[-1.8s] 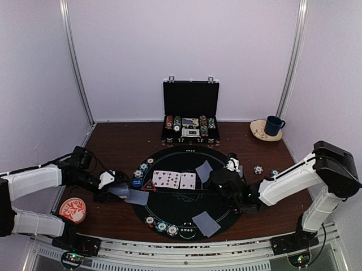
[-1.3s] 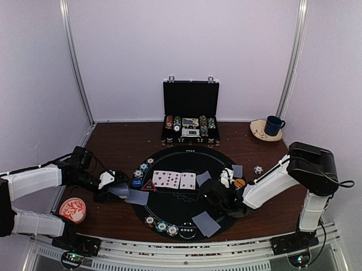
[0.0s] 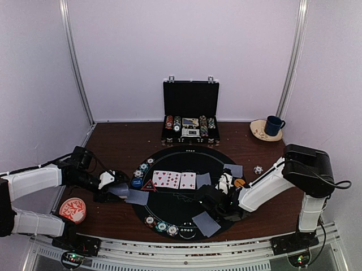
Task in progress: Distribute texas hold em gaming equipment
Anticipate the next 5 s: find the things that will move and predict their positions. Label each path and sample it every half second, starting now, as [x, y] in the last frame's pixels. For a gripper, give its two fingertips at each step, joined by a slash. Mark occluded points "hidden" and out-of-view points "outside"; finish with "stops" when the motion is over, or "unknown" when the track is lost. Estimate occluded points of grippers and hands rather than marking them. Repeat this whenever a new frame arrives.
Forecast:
robot's right gripper: [210, 188]/[210, 188] [210, 189]/[211, 189] [206, 188]/[208, 189] [202, 184]/[212, 189] [187, 171]/[208, 174] [132, 181]/[151, 174] [121, 187]/[137, 179] [121, 188]/[135, 181] [127, 185]/[135, 181] [127, 188]/[130, 185] [130, 187]/[130, 187]

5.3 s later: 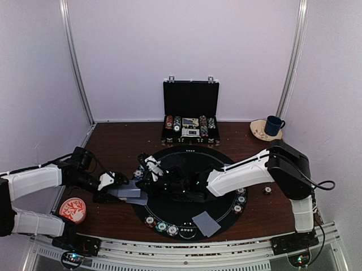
blue-backed playing card: [129, 189] [160, 178] [196, 176] [218, 176] [221, 179] [220, 180] [218, 181] stops
robot's right gripper: [137, 183]/[137, 183] [164, 175]/[164, 175] [209, 178]/[209, 178] [224, 181]/[224, 181] [225, 183]/[225, 183] [220, 186]/[221, 187] [219, 187]/[221, 188] [218, 189]/[221, 191] [216, 189]/[222, 192] [212, 181]/[224, 187] [210, 159]/[231, 166]

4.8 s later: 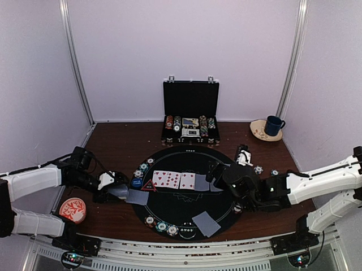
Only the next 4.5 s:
deck of blue-backed cards: [118, 192] [118, 189] [116, 172] [120, 153] [125, 149] [127, 151] [129, 154] stops
robot's left gripper: [121, 189]/[121, 200] [120, 187]/[121, 197] [116, 171]/[118, 180] [119, 148]/[122, 155] [132, 151]/[134, 158] [131, 149]/[134, 162] [128, 143]/[131, 156] [92, 123]/[104, 138] [74, 140]/[93, 152] [71, 140]/[91, 151]
robot's right gripper: [208, 164]/[228, 172] [220, 148]/[240, 154] [227, 145]/[246, 149] [232, 149]/[251, 153] [233, 150]/[252, 154] [233, 151]/[252, 154] [235, 150]/[254, 154] [252, 149]/[273, 153] [263, 150]/[284, 154] [267, 149]/[287, 154]

